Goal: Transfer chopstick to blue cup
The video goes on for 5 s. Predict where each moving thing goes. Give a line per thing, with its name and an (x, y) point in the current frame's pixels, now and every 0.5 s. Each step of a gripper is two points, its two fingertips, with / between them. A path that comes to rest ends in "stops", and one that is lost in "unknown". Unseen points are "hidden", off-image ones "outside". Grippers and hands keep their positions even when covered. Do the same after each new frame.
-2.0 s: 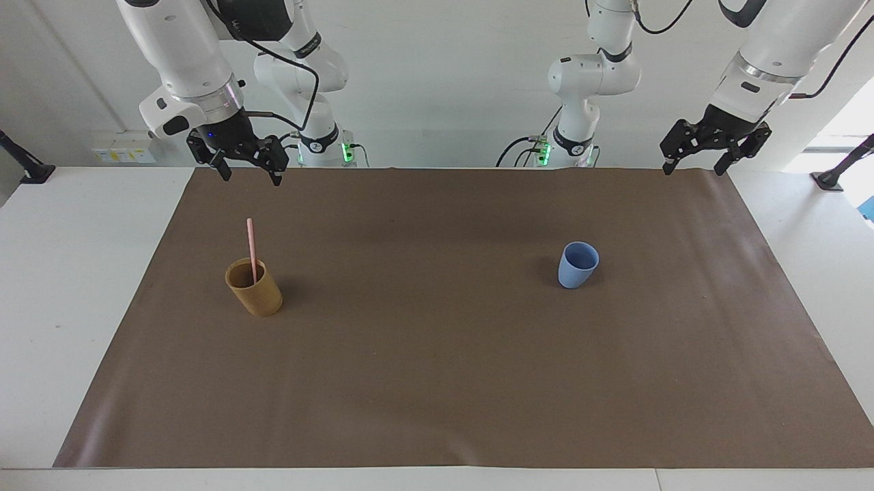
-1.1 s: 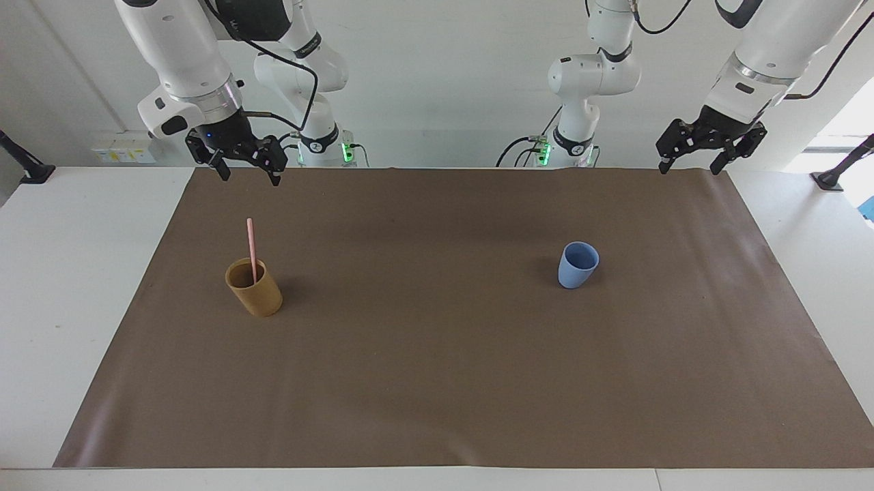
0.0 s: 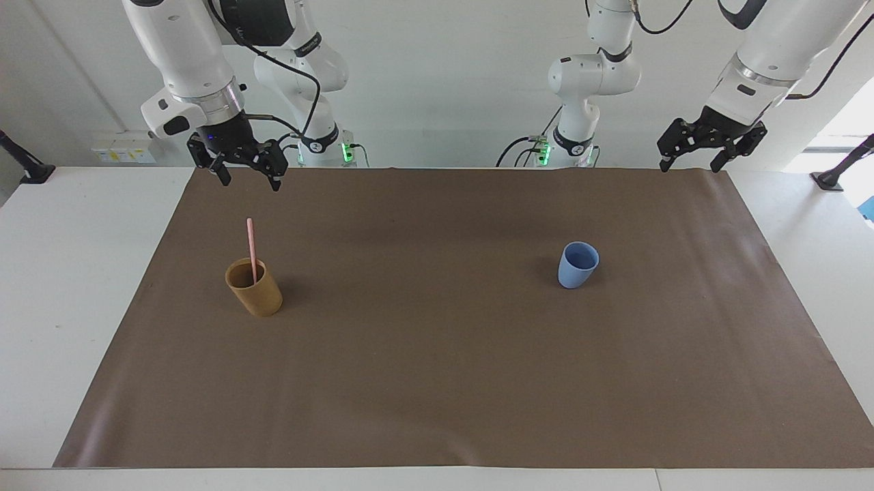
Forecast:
blue cup: (578, 265) (578, 265) (578, 265) (578, 265) (578, 265) (578, 265) (579, 266) (551, 254) (469, 262) (428, 261) (418, 263)
robot's left gripper: (667, 169)/(714, 168) (649, 187)/(694, 188) (615, 227)/(655, 228) (588, 246)/(624, 247) (581, 258)/(617, 258) (584, 265)/(600, 265) (596, 267)/(598, 267) (568, 252)/(571, 252) (487, 260)/(489, 260) (441, 261)/(443, 261) (432, 264)/(434, 264)

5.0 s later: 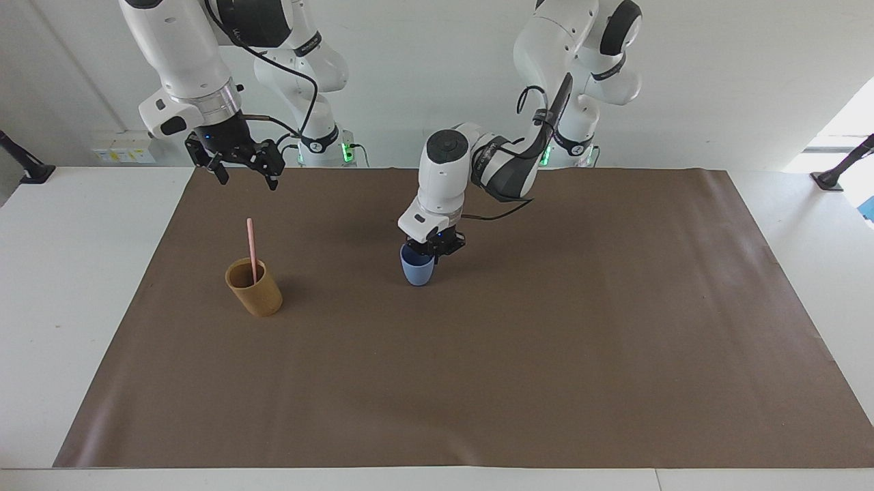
pink chopstick: (253, 263) (253, 263) (253, 263) (253, 263) (253, 263) (254, 266) (249, 260) (244, 232) (284, 225) (344, 223) (404, 222)
robot's left gripper: (432, 263)/(434, 263) (433, 267)/(446, 266) (501, 261)/(542, 257) (590, 237)/(633, 235) (638, 225)/(682, 225) (660, 195)/(706, 196) (667, 173)/(714, 174) stops
robot's right gripper: (227, 181)/(273, 186) (228, 182)/(274, 187) (227, 202)/(272, 205) (229, 221)/(269, 224) (235, 231)/(261, 232) (248, 232)/(251, 232) (240, 221)/(244, 221) (232, 189)/(237, 189) (262, 182)/(266, 182) (338, 179)/(341, 180) (403, 176)/(406, 178)

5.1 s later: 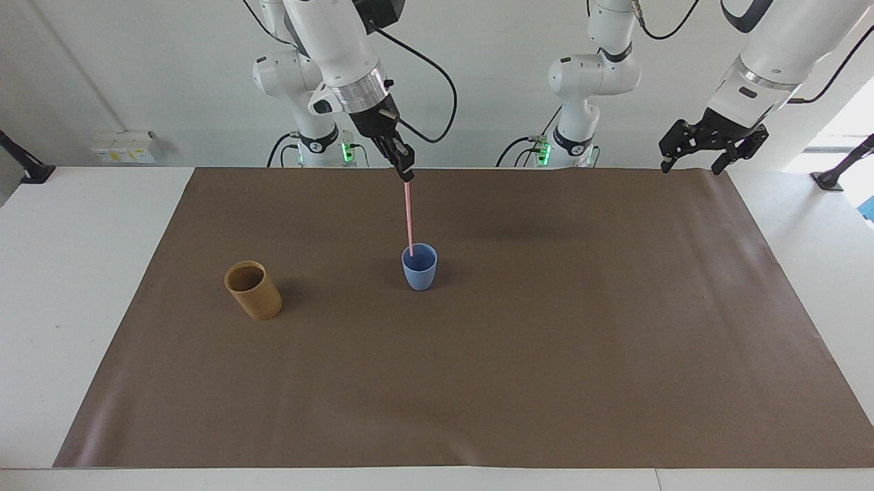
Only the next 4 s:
pink chopstick: (410, 222) (418, 232) (424, 239) (417, 243) stops
robot's right gripper: (407, 177)/(409, 179) (415, 190)/(416, 191) (422, 192)/(427, 195) (421, 190)/(427, 195) (406, 189)/(421, 199) (326, 184)/(362, 196) (275, 178)/(320, 181) (233, 184)/(280, 189) (233, 184)/(281, 190)

